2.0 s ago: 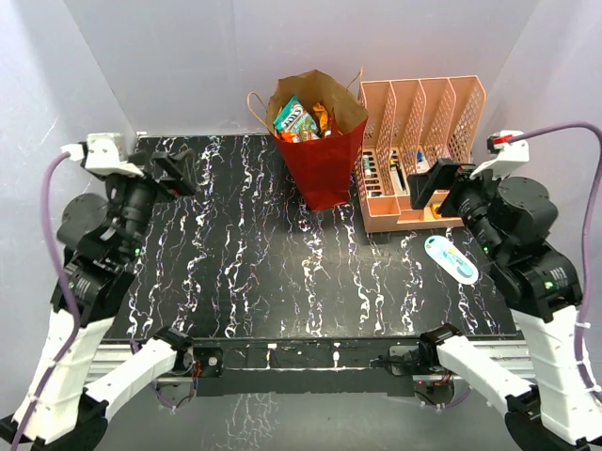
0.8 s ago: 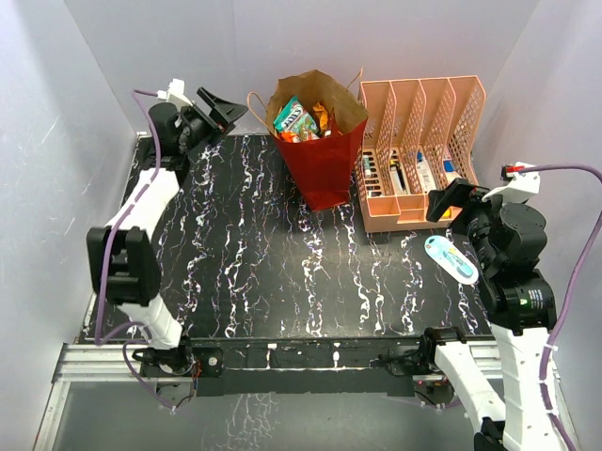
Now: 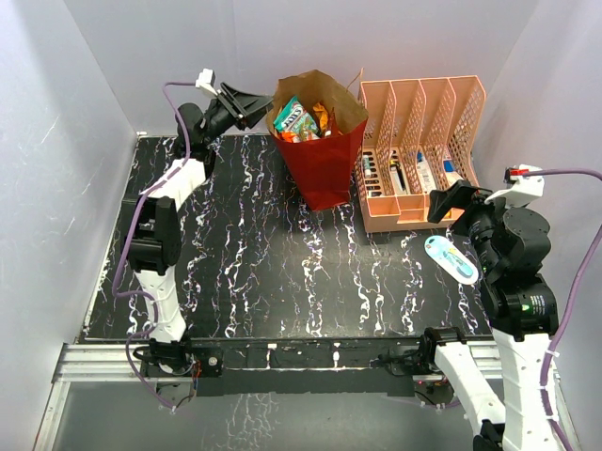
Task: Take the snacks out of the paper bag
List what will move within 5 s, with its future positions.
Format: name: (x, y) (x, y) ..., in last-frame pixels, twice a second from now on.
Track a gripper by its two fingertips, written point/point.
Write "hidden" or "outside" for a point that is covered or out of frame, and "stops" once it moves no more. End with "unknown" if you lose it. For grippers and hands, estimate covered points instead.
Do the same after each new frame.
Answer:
red paper bag: (318, 139) (318, 139) (317, 139) (298, 140) (227, 153) (213, 155) (207, 165) (195, 182) (186, 200) (176, 221) (171, 223)
red Doritos bag: (328, 138) (328, 138) (327, 138) (309, 139) (235, 152) (220, 153) (215, 157) (203, 179) (193, 198) (182, 218) (180, 220)
teal Fox's candy packet: (295, 119) (295, 119) (295, 120) (277, 125) (204, 142) (186, 145) (175, 159) (169, 195) (155, 215) (144, 235) (140, 238)
orange and white snack packet: (299, 142) (299, 142) (298, 142) (281, 146) (210, 162) (195, 164) hidden (186, 202) (178, 226) (168, 244) (167, 247)
robot's left gripper: (271, 102)/(271, 97) (272, 97)/(273, 91) (272, 102)/(272, 102) (240, 113)/(240, 113) (169, 125)/(169, 125) (161, 119)/(161, 119) (168, 131)/(168, 131) (165, 182)/(165, 182) (132, 227)/(132, 227) (116, 238)/(116, 238) (132, 241)/(132, 241)
robot's right gripper: (433, 190)/(472, 198) (440, 191)/(479, 200) (440, 190)/(480, 200) (434, 192)/(473, 201) (400, 200)/(433, 201) (376, 217)/(402, 218) (329, 221)/(353, 219) (274, 180)/(298, 171) (213, 187)/(237, 170) (189, 166)/(217, 150) (162, 155)/(185, 135)

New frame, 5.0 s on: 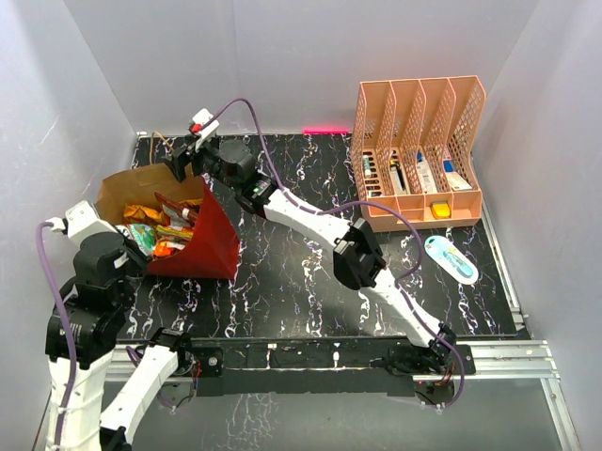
red paper bag: (171, 224) (177, 221) (197, 215) (206, 213) (229, 213) (235, 215) (237, 215) (234, 214) (188, 188) (190, 198) (210, 220)
red Doritos bag: (180, 220) (185, 219) (202, 215) (217, 213) (243, 216) (251, 217) (254, 217) (253, 217) (201, 203) (191, 216) (211, 243)
gold and teal chip bag: hidden hidden (170, 233) (180, 227) (205, 218) (211, 219) (213, 218) (212, 217) (168, 189) (164, 189) (184, 211)
teal Fox's candy packet: (139, 239) (146, 233) (169, 212) (186, 198) (220, 188) (230, 188) (232, 188) (233, 186) (192, 163) (204, 174) (223, 195)
orange and white snack packet: (167, 247) (172, 242) (185, 228) (195, 223) (216, 218) (223, 218) (225, 218) (225, 217) (177, 190) (174, 197) (195, 226)
robot's left gripper: (132, 242)/(133, 241) (142, 239)/(145, 237) (141, 167)/(143, 166) (132, 176)/(167, 160) (144, 189)/(181, 172) (138, 204)/(174, 185) (148, 195)/(169, 184) (163, 171)/(163, 171) (127, 122)/(127, 122) (164, 151)/(164, 151) (191, 170)/(191, 170)
robot's right gripper: (161, 156)/(183, 136) (178, 144)/(179, 143) (226, 150)/(227, 150) (255, 162)/(256, 161) (289, 182)/(290, 182) (297, 189)/(298, 189) (300, 192)/(301, 192) (286, 192)/(286, 192) (234, 194)/(235, 194) (226, 238)/(227, 238) (264, 263)/(270, 262)

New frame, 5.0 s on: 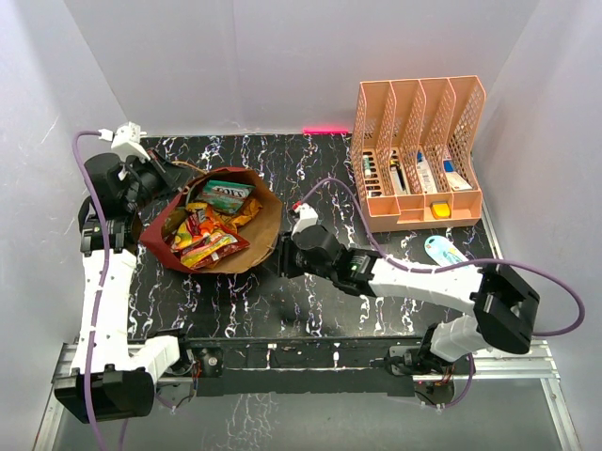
robot's left gripper: (191, 170)/(191, 170) (203, 190)/(203, 190) (202, 196)/(202, 196) (198, 194)/(198, 194) (196, 190)/(196, 190) (184, 183)/(184, 183) (181, 181)/(181, 181) (181, 180)/(181, 180) (178, 177)/(178, 177) (176, 176)/(176, 176) (171, 173)/(171, 173)
robot's right gripper: (265, 264)/(271, 262) (288, 264)/(314, 243) (258, 269)/(260, 240) (241, 264)/(238, 243) (232, 259)/(230, 244) (230, 249)/(233, 227) (230, 249)/(230, 233) (232, 251)/(232, 239) (235, 250)/(234, 245) (233, 238)/(233, 237) (244, 233)/(244, 233)

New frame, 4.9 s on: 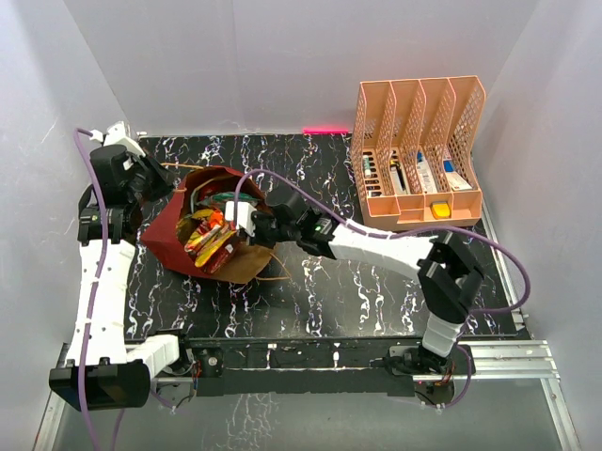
red paper bag: (208, 226) (205, 219) (202, 211) (203, 211) (204, 213) (205, 214) (206, 215) (206, 215) (207, 217) (210, 225) (209, 228)
red Doritos bag: (218, 244) (221, 234) (224, 224) (232, 190) (303, 206) (339, 219) (323, 241) (310, 263) (310, 277) stops
gold and teal chip bag: (191, 212) (186, 203) (181, 193) (181, 191) (182, 191) (183, 192) (185, 193) (185, 194) (186, 196) (190, 207) (191, 211)
teal Fox's candy packet: (231, 202) (223, 199) (215, 197) (216, 198) (221, 200) (223, 202) (224, 203) (224, 203) (224, 204) (228, 209) (227, 212)
orange and white snack packet: (204, 235) (198, 229) (192, 222) (200, 226) (202, 227) (203, 228) (205, 230) (205, 230) (205, 232) (208, 236) (210, 239)
robot's left gripper: (172, 175)/(172, 175) (163, 158)/(163, 158) (151, 156)/(151, 156) (149, 156)/(149, 156) (152, 160)/(152, 160) (154, 160)/(154, 160) (157, 165)/(157, 165) (158, 165)/(158, 165) (160, 169)/(160, 169) (171, 182)/(171, 182) (177, 185)/(177, 185)
robot's right gripper: (241, 235)/(242, 234) (230, 215)/(230, 214) (228, 200)/(228, 199) (245, 151)/(246, 150) (325, 160)/(325, 160) (362, 201)/(363, 200) (339, 239)/(340, 239) (315, 285)/(316, 284) (309, 309)/(321, 300) (295, 272)/(310, 248) (245, 239)/(251, 211)

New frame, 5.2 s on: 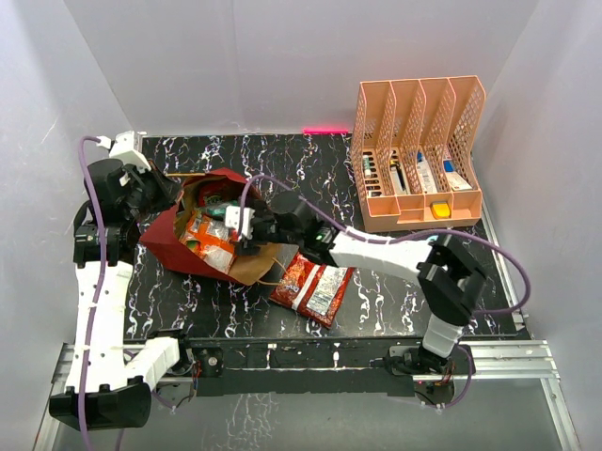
red paper bag: (209, 228) (209, 228) (209, 228) (206, 229) (204, 229) (204, 230) (203, 232) (202, 232) (202, 232) (200, 234) (196, 237)
gold and teal chip bag: (192, 211) (192, 211) (192, 211) (192, 212) (193, 213) (198, 215) (203, 221) (201, 220) (200, 221) (195, 221) (189, 217)
orange and white snack packet: (211, 241) (215, 246) (216, 245) (216, 246) (217, 247) (218, 251) (215, 260) (216, 262) (216, 262) (213, 261) (209, 259)
robot's left gripper: (177, 185)/(177, 185) (174, 187)/(174, 187) (174, 187)/(174, 187) (165, 185)/(165, 185) (151, 181)/(151, 181) (150, 179)/(150, 179) (150, 179)/(150, 179) (154, 178)/(154, 178) (154, 178)/(154, 178) (148, 178)/(148, 178) (141, 177)/(141, 177)
robot's right gripper: (229, 241)/(232, 213) (189, 229)/(182, 206) (186, 216)/(174, 199) (177, 205)/(176, 203) (183, 206)/(183, 205) (203, 214)/(203, 213) (207, 236)/(203, 227) (194, 233)/(183, 217) (181, 229)/(172, 221) (180, 216)/(179, 216) (188, 192)/(187, 191)

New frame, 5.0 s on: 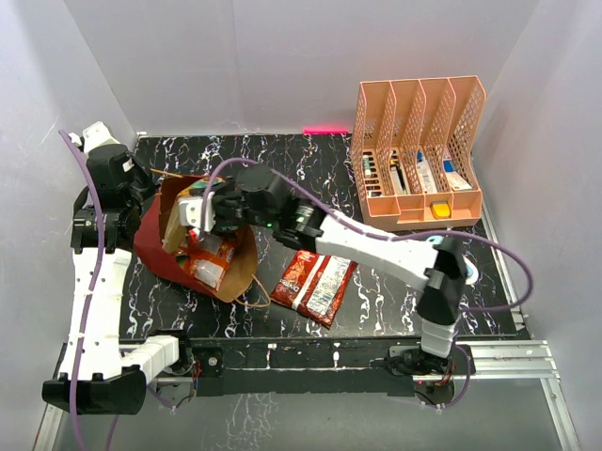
red Doritos bag: (315, 280) (317, 278) (317, 278) (317, 278) (319, 282) (324, 291) stops
gold and teal chip bag: (189, 217) (270, 208) (314, 236) (316, 227) (319, 234) (329, 268) stops
robot's left gripper: (142, 177)/(142, 177) (140, 176)/(140, 176) (141, 176)/(141, 176) (140, 178)/(140, 178) (140, 179)/(140, 179) (141, 180)/(141, 180) (140, 180)/(140, 180) (157, 186)/(157, 186) (167, 197)/(167, 197) stops
robot's right gripper: (189, 192)/(189, 191) (260, 163)/(260, 162) (312, 221)/(312, 221) (315, 190)/(315, 189) (317, 257)/(317, 256) (330, 294)/(325, 276) (328, 285)/(331, 258) (296, 264)/(311, 248) (237, 276)/(238, 246) (215, 245)/(216, 222) (214, 231)/(215, 227)

